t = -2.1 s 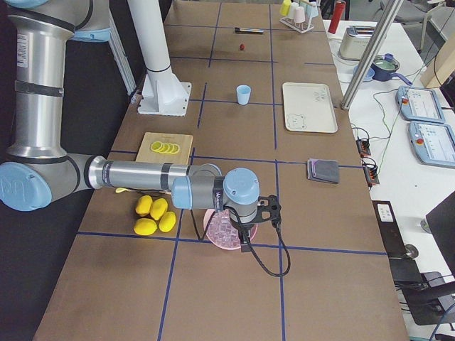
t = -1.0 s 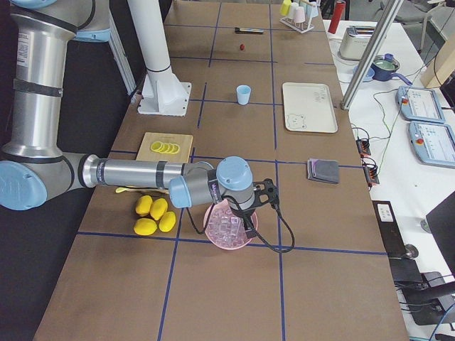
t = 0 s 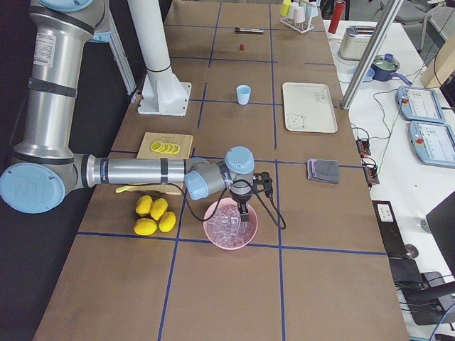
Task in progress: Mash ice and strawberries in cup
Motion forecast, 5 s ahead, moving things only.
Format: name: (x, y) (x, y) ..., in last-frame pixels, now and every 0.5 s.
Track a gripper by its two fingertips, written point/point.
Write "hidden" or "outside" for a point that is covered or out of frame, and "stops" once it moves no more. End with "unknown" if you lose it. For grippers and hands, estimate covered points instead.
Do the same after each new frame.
clear ice cube: (240, 229) (240, 229) (240, 226) (243, 219) (254, 192) (269, 154) (260, 119) (248, 84) hidden hidden hidden
robot's right gripper: (240, 198)/(244, 218) (238, 207)/(241, 225) (236, 211)/(238, 228) (237, 216)/(238, 221) (251, 189)/(252, 194) (267, 151)/(269, 155) (260, 113)/(261, 116) (249, 83)/(249, 86) (243, 83)/(243, 85) (242, 82)/(243, 89) (249, 83)/(250, 94)

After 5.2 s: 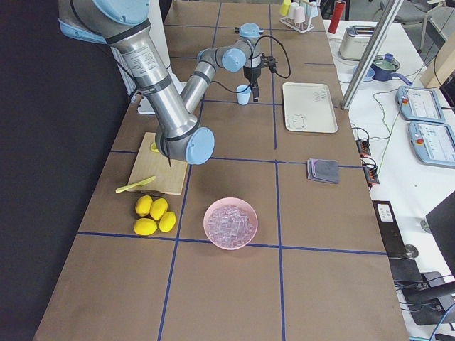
clear ice cube: (227, 229) (227, 229) (227, 229) (227, 229) (227, 229) (227, 229) (227, 229) (237, 213) (247, 193) (258, 173) (266, 132)
robot's right gripper: (253, 91)/(256, 103) (254, 127)/(261, 142) (237, 173)/(246, 192) (227, 195)/(233, 215) (225, 204)/(229, 223) (223, 210)/(227, 227) (221, 212)/(225, 228) (224, 215)/(226, 223) (233, 204)/(234, 208) (254, 171)/(256, 175) (269, 129)/(270, 133)

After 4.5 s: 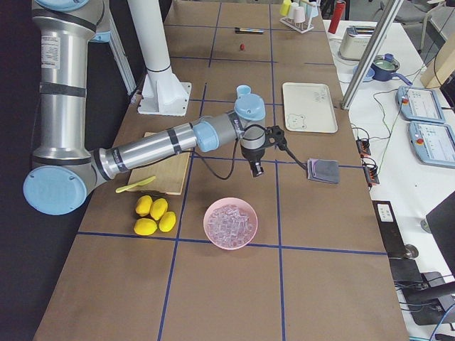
clear ice cube: (258, 174) (266, 133) (261, 104) (248, 85) hidden hidden hidden hidden hidden hidden hidden
robot's right gripper: (254, 172)/(256, 176) (269, 130)/(270, 134) (260, 95)/(260, 98) (249, 81)/(249, 84) (245, 84)/(245, 87) (244, 79)/(244, 89) (251, 79)/(251, 90) (268, 90)/(270, 103) (269, 132)/(276, 148) (249, 174)/(259, 193) (236, 204)/(246, 224)

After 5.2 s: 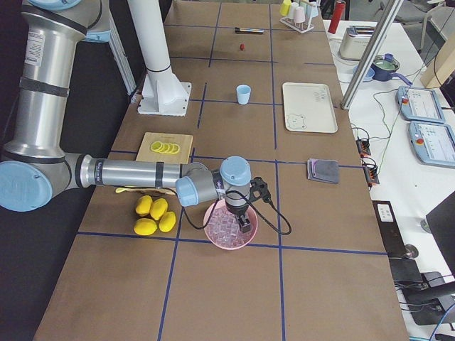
clear ice cube: (235, 240) (235, 240) (235, 240) (237, 237) (241, 230) (250, 194) (260, 150) (265, 115) (256, 103) (248, 91) (243, 85)
robot's right gripper: (234, 210)/(243, 229) (228, 218)/(236, 235) (225, 226)/(232, 241) (227, 234)/(229, 240) (233, 226)/(235, 232) (257, 190)/(258, 196) (270, 146)/(270, 151) (263, 104)/(263, 108) (251, 79)/(251, 82) (246, 82)/(245, 84) (245, 85)/(244, 89)

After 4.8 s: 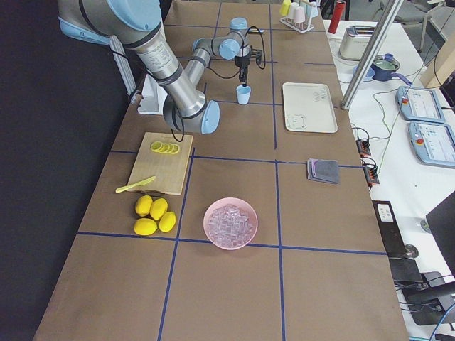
robot's left gripper: outside/(253, 2) outside/(253, 2) outside/(254, 2) outside/(255, 1) outside/(258, 0) outside outside/(261, 3) (258, 14)/(257, 19) (249, 32)/(248, 38) (244, 40)/(243, 47) (242, 43)/(240, 50)
robot's right gripper: (245, 84)/(245, 87) (245, 82)/(243, 90) (251, 78)/(249, 88) (269, 92)/(271, 105) (275, 140)/(283, 157) (248, 194)/(256, 217) (226, 215)/(230, 240) stops

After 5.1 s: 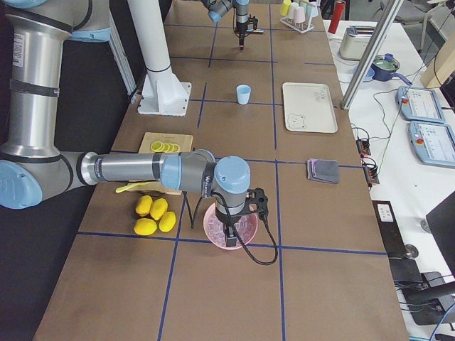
red strawberry: (242, 47) (241, 44) (241, 46) (241, 51) (242, 56) (244, 69) (244, 81) (244, 90) hidden hidden hidden
robot's left gripper: (241, 44)/(240, 50) (241, 47)/(240, 49) (239, 37)/(239, 40) (241, 37)/(240, 39) (241, 58)/(241, 60) (243, 75)/(244, 78) (243, 76)/(244, 80) (243, 72)/(244, 81) (245, 65)/(245, 74) (256, 38)/(253, 46) (256, 14)/(253, 21)

